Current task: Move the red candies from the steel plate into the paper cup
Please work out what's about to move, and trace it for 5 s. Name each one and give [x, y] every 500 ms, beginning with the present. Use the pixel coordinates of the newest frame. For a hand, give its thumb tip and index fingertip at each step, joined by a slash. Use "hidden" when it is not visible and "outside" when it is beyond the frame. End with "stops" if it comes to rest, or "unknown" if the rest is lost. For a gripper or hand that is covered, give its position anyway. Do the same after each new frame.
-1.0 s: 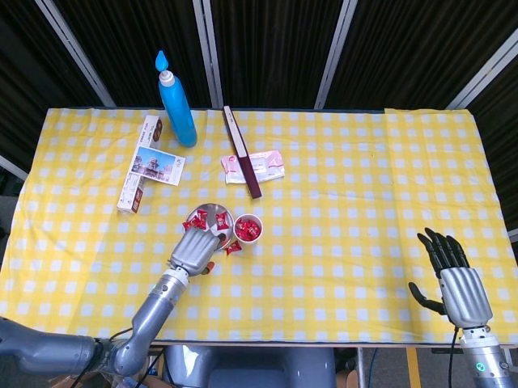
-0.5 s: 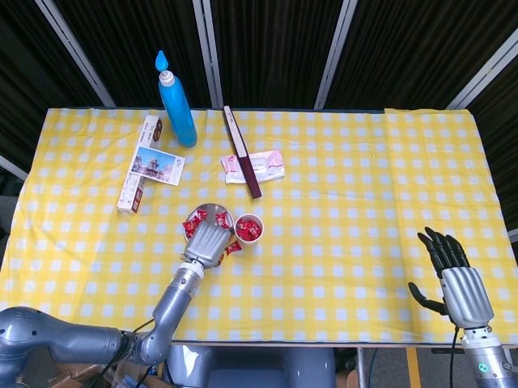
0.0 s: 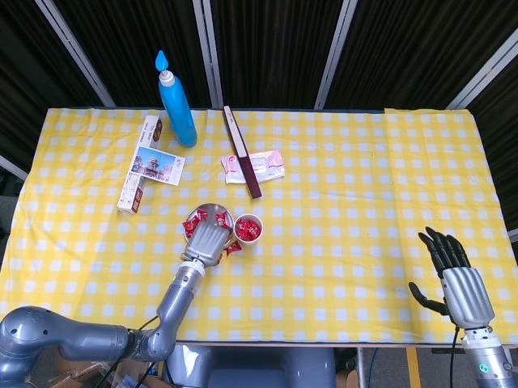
left robot hand: [223, 254]/[230, 236] [226, 254]/[232, 239] [229, 255]/[235, 239] [229, 256]/[236, 240] stops

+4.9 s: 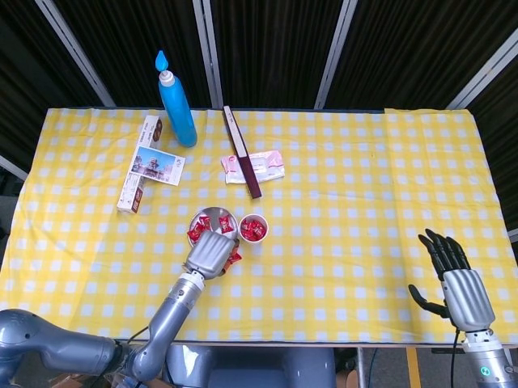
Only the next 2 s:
red wrapped candy: [233, 257] [242, 227] [251, 226] [260, 226] [260, 227]
left robot hand: [229, 263]/[236, 250] [240, 234]/[246, 220] [245, 233]/[253, 217] [251, 236]/[261, 211] [224, 229]/[235, 192]

